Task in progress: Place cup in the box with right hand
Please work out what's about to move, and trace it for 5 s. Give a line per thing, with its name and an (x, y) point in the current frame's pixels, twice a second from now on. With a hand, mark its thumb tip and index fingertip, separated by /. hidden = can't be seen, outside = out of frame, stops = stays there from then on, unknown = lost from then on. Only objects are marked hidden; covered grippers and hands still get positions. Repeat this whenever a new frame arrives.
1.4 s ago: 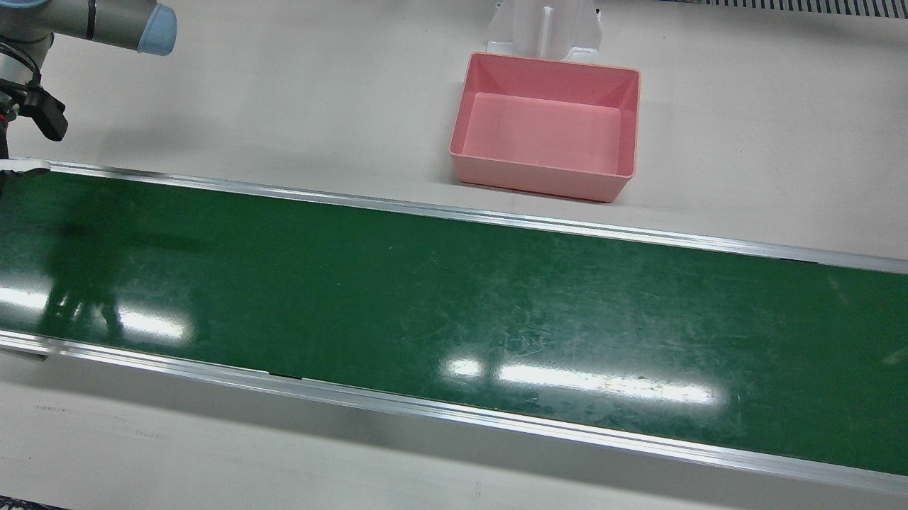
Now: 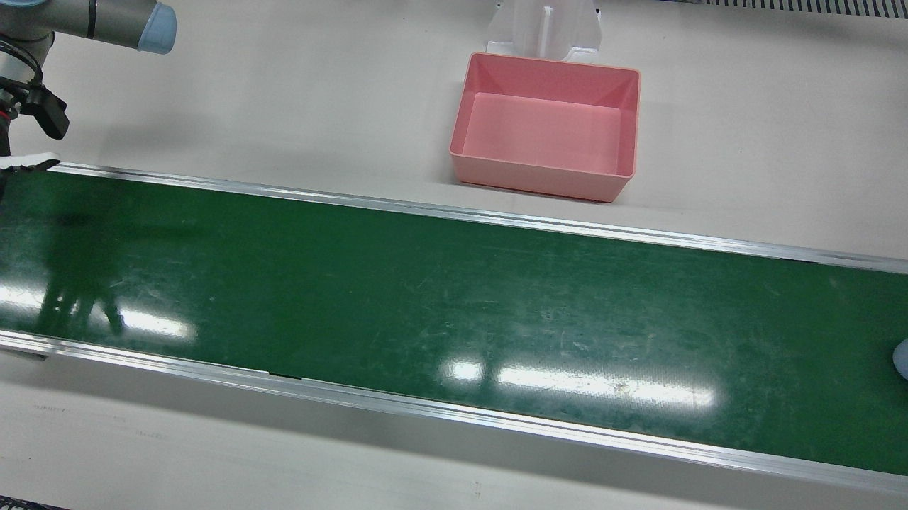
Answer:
light blue plastic cup: (907, 358) (824, 339) (742, 320) (653, 304) (554, 291) (458, 278) (363, 266) (269, 254) (183, 242) (118, 234) (85, 228)
white five-fingered robot hand: (60, 160)/(0, 255) (50, 180)/(0, 260) (41, 200)/(0, 266) (43, 202)/(1, 271) (62, 174)/(5, 274) (80, 163)/(18, 280) (99, 169)/(39, 286) (118, 175)/(60, 292) (136, 182)/(82, 298) (145, 195)/(100, 294) (136, 220)/(110, 269)

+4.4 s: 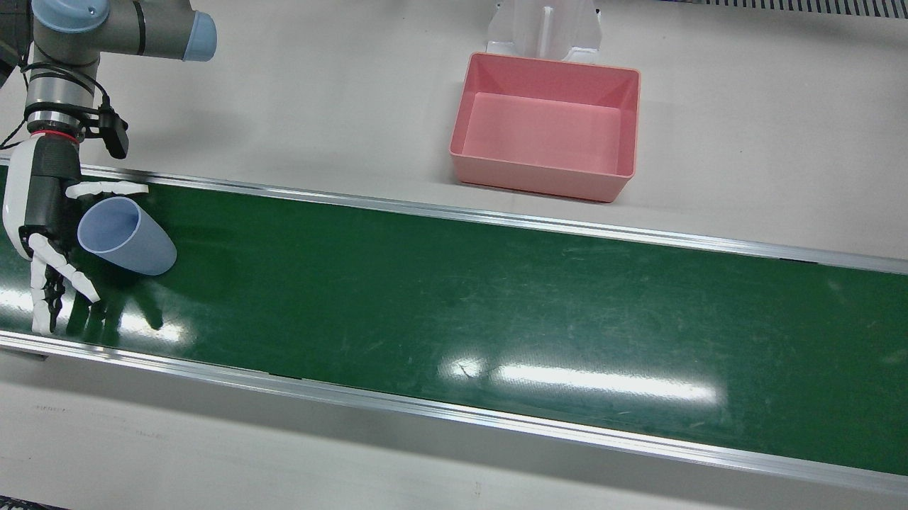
light blue plastic cup: (126, 235) (93, 229) (58, 189) (119, 122) (318, 62) (452, 45) (500, 60) (501, 122) (493, 101) stops
white five-fingered robot hand: (148, 188)/(98, 300) (139, 213)/(108, 275) (115, 189)/(90, 226) (174, 124)/(158, 154) (357, 59)/(371, 86) (467, 25)/(503, 63) (505, 6)/(555, 56) (490, 0)/(554, 59) (445, 0)/(492, 76) (295, 52)/(294, 132) (141, 107)/(90, 189)

